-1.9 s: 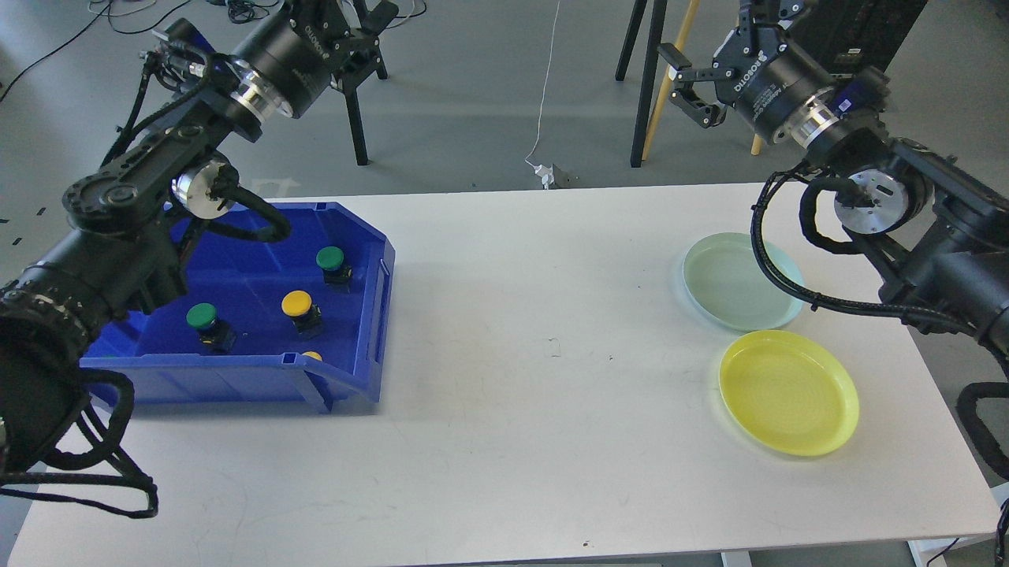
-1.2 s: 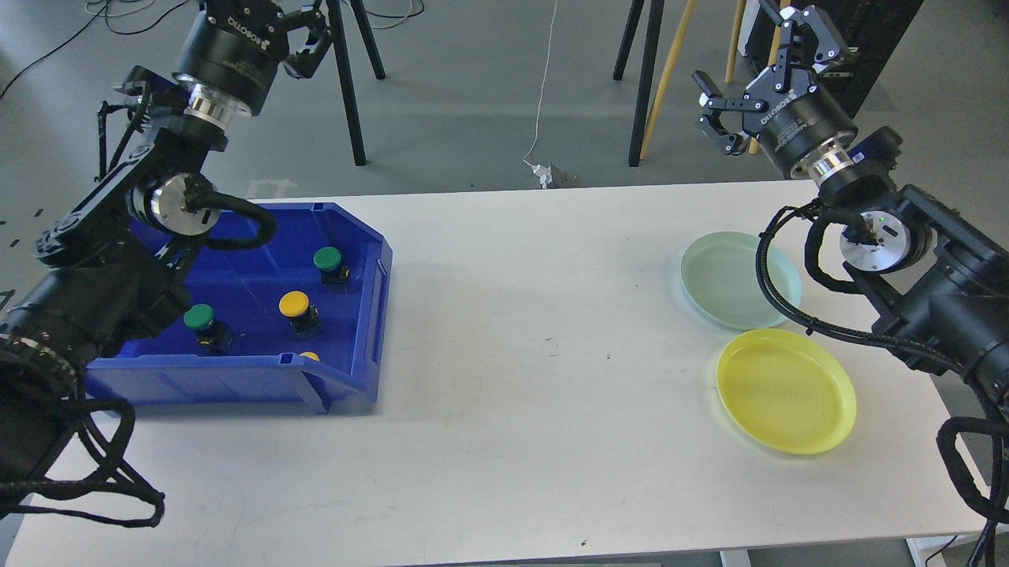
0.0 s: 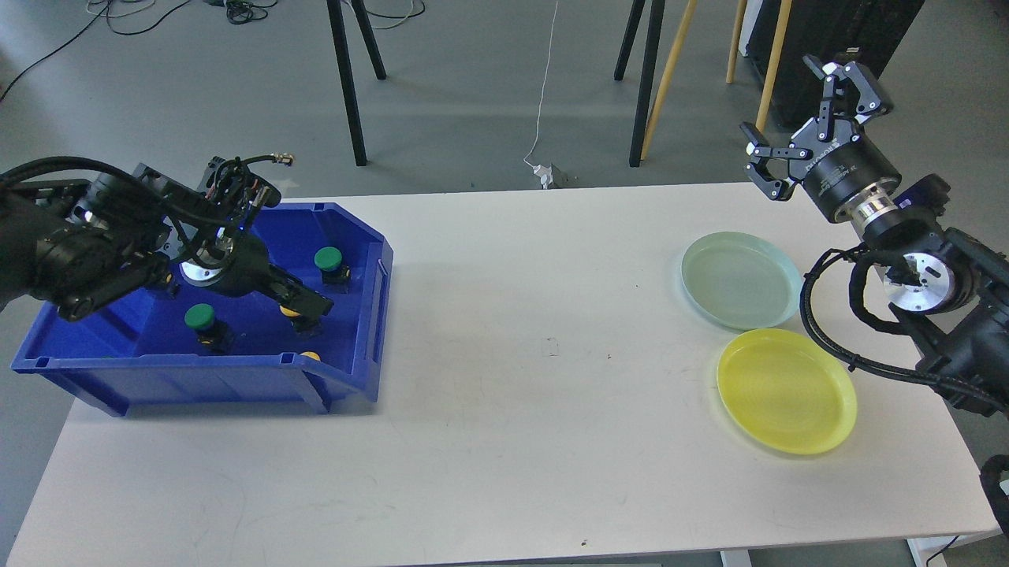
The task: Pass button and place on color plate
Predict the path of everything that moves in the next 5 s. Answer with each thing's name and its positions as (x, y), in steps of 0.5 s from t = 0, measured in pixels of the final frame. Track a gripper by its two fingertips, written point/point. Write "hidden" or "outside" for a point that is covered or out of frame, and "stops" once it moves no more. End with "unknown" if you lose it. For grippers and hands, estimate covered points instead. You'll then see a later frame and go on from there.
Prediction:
yellow push button: (300, 312) (300, 312) (305, 309) (296, 299) (320, 199) (523, 166) (630, 183) (634, 187) (659, 190) (727, 197) (789, 358)
robot's left gripper: (316, 304)/(270, 276) (311, 314)/(275, 294) (295, 314)/(291, 312) (294, 306)/(291, 304) (257, 198)/(253, 196) (575, 174)/(572, 176) (608, 194)/(605, 196) (609, 195)/(606, 198) (612, 188)/(593, 205) (594, 168)/(567, 196) (315, 211)/(272, 192)
robot's right gripper: (806, 61)/(747, 122) (806, 73)/(748, 133) (806, 89)/(749, 147) (809, 97)/(753, 154) (808, 100)/(753, 158) (719, 142)/(677, 212) (683, 166)/(646, 238) (657, 169)/(633, 212) (642, 185)/(641, 186) (722, 187)/(721, 188) (820, 385)/(784, 412)

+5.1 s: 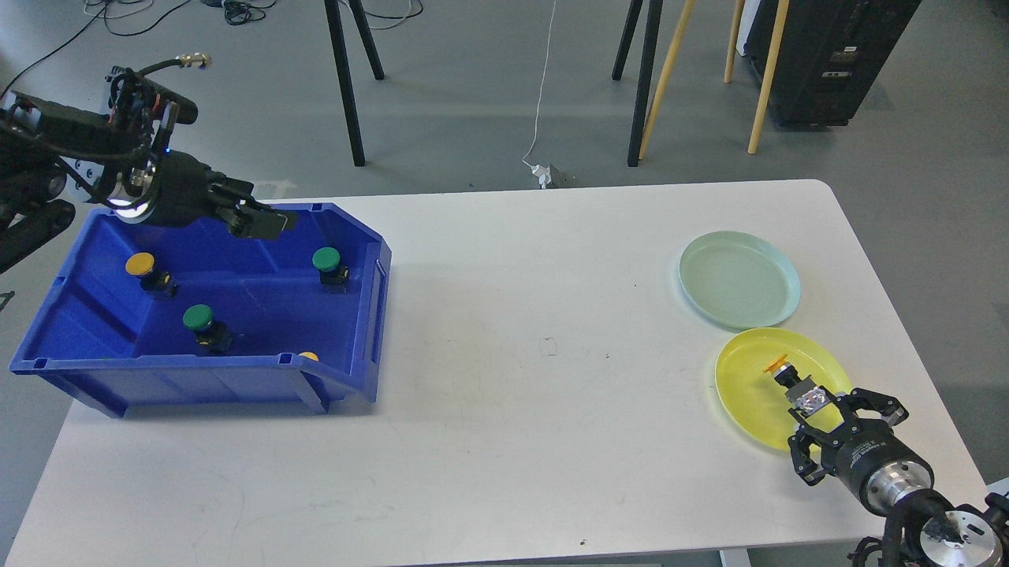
yellow push button: (799, 389) (820, 372) (820, 372) (820, 372) (820, 372) (820, 372) (820, 372) (820, 372) (820, 372) hidden hidden
green push button: (208, 328) (208, 328) (208, 328) (213, 329) (314, 215) (547, 167) (561, 172) (558, 170) (554, 170) (656, 166) (765, 264)
robot's left gripper: (285, 220)/(241, 194) (207, 309)/(163, 281) (222, 333)/(183, 312) (203, 326)/(200, 325) (327, 169)/(325, 168) (524, 175)/(522, 177) (538, 175)/(537, 177) (536, 173)/(535, 176) (534, 170)/(531, 176) (486, 97)/(473, 146) (408, 56)/(408, 114)
robot's right gripper: (838, 383)/(783, 423) (939, 244)/(857, 279) (945, 216)/(860, 251) (936, 225)/(854, 261) (914, 174)/(846, 231) (703, 112)/(671, 176) (577, 144)/(562, 204) (586, 126)/(569, 177) (563, 152)/(563, 152) (663, 150)/(663, 150) (816, 276)/(766, 315)

